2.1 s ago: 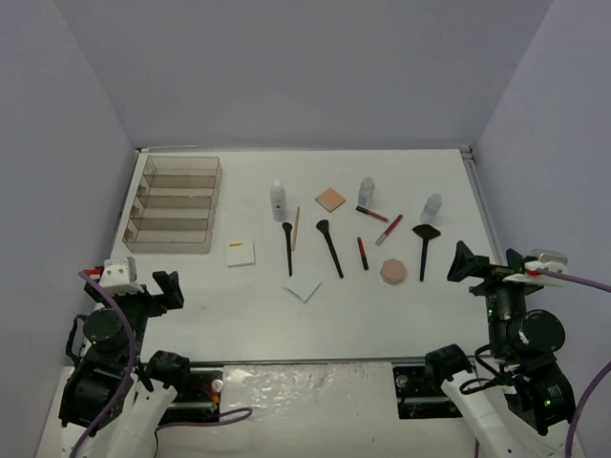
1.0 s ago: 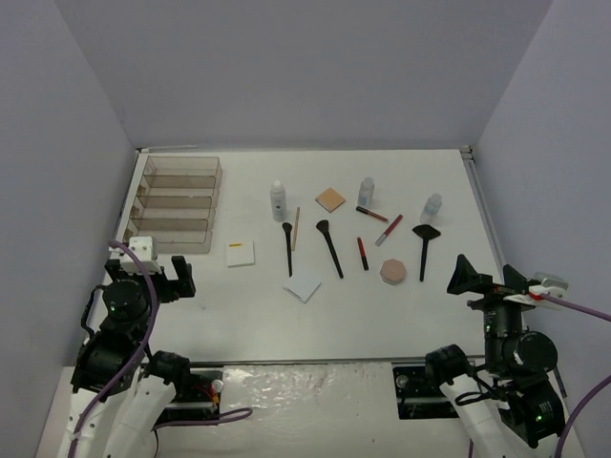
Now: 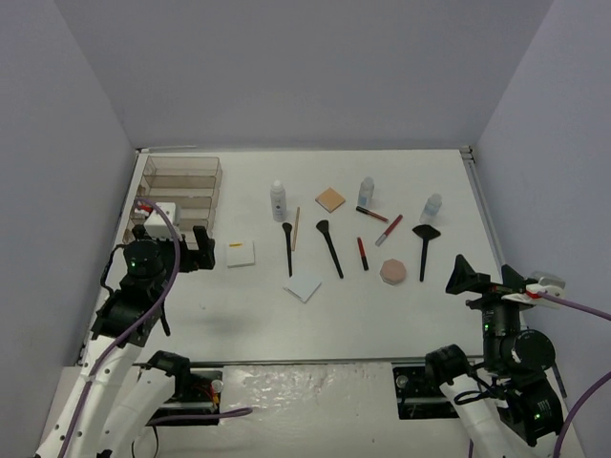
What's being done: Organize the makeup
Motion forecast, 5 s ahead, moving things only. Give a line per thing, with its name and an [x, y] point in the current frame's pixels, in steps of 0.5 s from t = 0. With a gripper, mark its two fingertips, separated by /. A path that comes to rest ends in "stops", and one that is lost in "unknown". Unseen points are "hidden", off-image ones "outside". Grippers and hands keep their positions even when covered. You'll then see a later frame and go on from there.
robot's left gripper: [178, 240]/[214, 241] [236, 202]/[268, 204] [263, 186]/[291, 191] [269, 192]/[290, 195] [272, 190]/[283, 191] [216, 131]/[229, 130] [161, 128]/[172, 124] [146, 142]/[156, 138] [147, 151]/[158, 147] [144, 166]/[170, 157] [166, 141]/[197, 133]
robot's right gripper: [460, 254]/[500, 263] [455, 254]/[495, 261] [453, 254]/[493, 260] [453, 255]/[493, 261] [452, 255]/[492, 260] [451, 255]/[491, 260] [448, 255]/[488, 259] stops

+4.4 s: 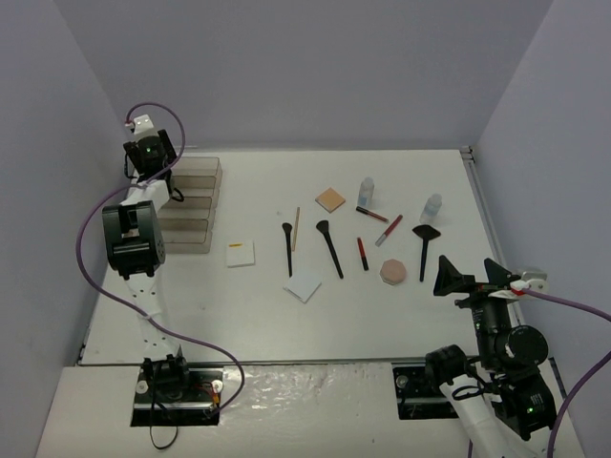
robot's left gripper: [144, 156]/[163, 149] [143, 161]/[172, 151] [270, 147]/[299, 154] [329, 175]/[354, 187] [349, 183]/[370, 194] [358, 184]/[375, 193] [365, 182]/[374, 186] [335, 170]/[345, 173] [224, 133]/[234, 132] [173, 139]/[183, 137] [177, 157]/[187, 155]

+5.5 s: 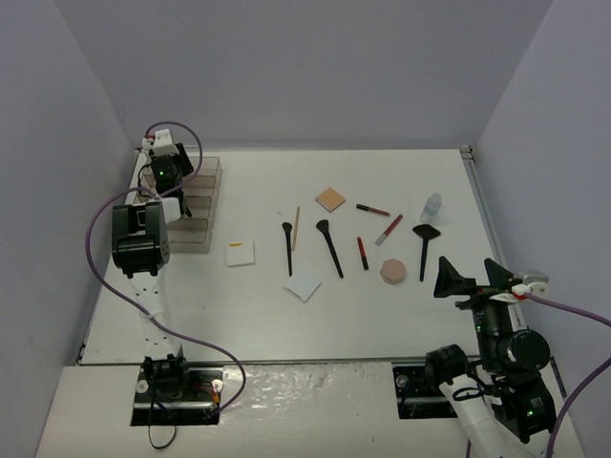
orange-red lip gloss with black cap: [373, 210] [374, 206] [377, 199] [379, 193] [382, 189] [384, 183] [383, 180] [371, 187] [361, 200] [325, 206] [289, 220]
robot's left gripper: [176, 155]/[185, 153] [177, 162]/[187, 160] [168, 167]/[190, 161] [160, 149]/[192, 140] [170, 195]/[206, 189] [178, 239]/[213, 236] [177, 241]/[212, 238] [176, 242]/[211, 239] [185, 241]/[219, 240] [237, 223]/[264, 222] [263, 219]/[282, 218]
robot's right gripper: [443, 256]/[483, 257] [442, 256]/[482, 257] [441, 257]/[481, 257] [436, 214]/[476, 222] [398, 183]/[428, 190] [371, 175]/[393, 172] [375, 179]/[395, 175] [375, 186]/[382, 185] [362, 206]/[363, 206] [302, 221]/[303, 220] [277, 239]/[278, 238]

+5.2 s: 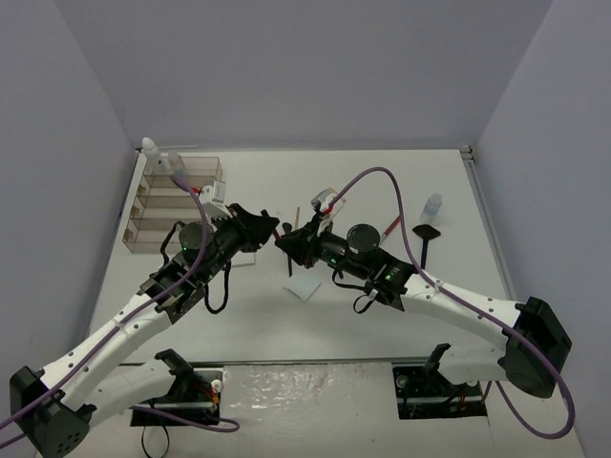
orange-red lip gloss with black cap: [272, 227] [258, 227] [184, 192] [177, 182] [181, 183] [188, 189] stops
robot's left gripper: [275, 219]/[276, 219] [262, 218]/[264, 217] [179, 186]/[181, 184] [172, 176]/[172, 174] [168, 179]/[170, 171] [159, 186]/[170, 166] [172, 174]/[209, 167] [169, 225]/[206, 224] stops
robot's right gripper: [277, 241]/[278, 240] [274, 250]/[297, 230] [317, 247]/[348, 230] [332, 251]/[364, 235] [332, 251]/[365, 235] [364, 232]/[401, 230] [431, 210]/[464, 225] [421, 214]/[450, 221] [415, 204]/[443, 207] [419, 203]/[440, 205] [417, 210]/[438, 212]

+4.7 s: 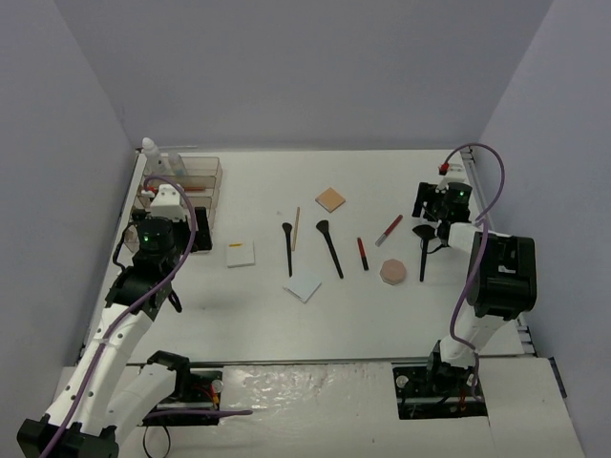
small clear bottle: hidden [429, 209] [427, 209] [387, 198] [322, 241] [299, 258] [299, 260] [299, 261] [290, 254] [244, 208] hidden
robot's left gripper: [166, 227]/[204, 225] [166, 227]/[204, 225] [167, 227]/[204, 225] [201, 219]/[234, 227] [263, 214]/[283, 238] [297, 239]/[309, 259] [305, 243]/[312, 253] [311, 246]/[315, 252] [305, 249]/[310, 254] [246, 195]/[253, 196] [196, 140]/[202, 138]
robot's right gripper: [418, 204]/[438, 207] [418, 209]/[436, 212] [421, 209]/[431, 210] [379, 189]/[389, 186] [312, 249]/[314, 239] [299, 267]/[299, 256] [299, 270]/[298, 258] [299, 270]/[298, 259] [299, 275]/[301, 242] [319, 244]/[342, 219] [339, 238]/[369, 222]

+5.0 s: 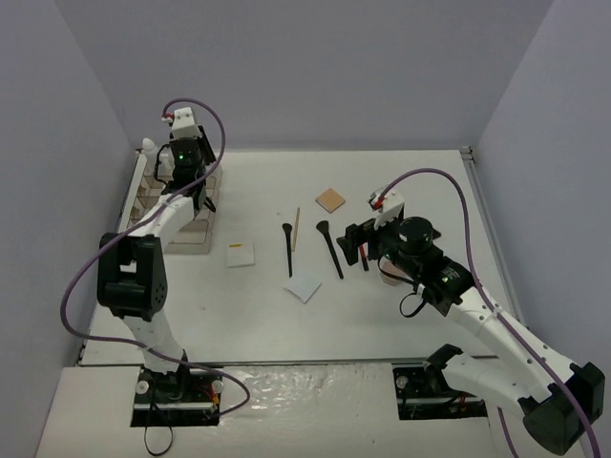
thin tan makeup pencil: [296, 229] [296, 229] [296, 229] [296, 229] [296, 229] [296, 229] [296, 229] [297, 229] [291, 220] [273, 207] [223, 192]
robot's left gripper: [197, 141]/[203, 140] [188, 141]/[194, 139] [194, 152]/[199, 151] [186, 159]/[209, 152] [212, 144]/[242, 141] [294, 213]/[314, 219] [300, 229]/[306, 230] [298, 229]/[302, 229] [301, 230]/[301, 230] [260, 192]/[260, 192] [187, 193]/[187, 193]
robot's right gripper: [338, 239]/[368, 223] [338, 237]/[369, 221] [338, 239]/[368, 224] [339, 240]/[369, 224] [358, 237]/[391, 227] [375, 246]/[409, 238] [378, 250]/[411, 242] stops

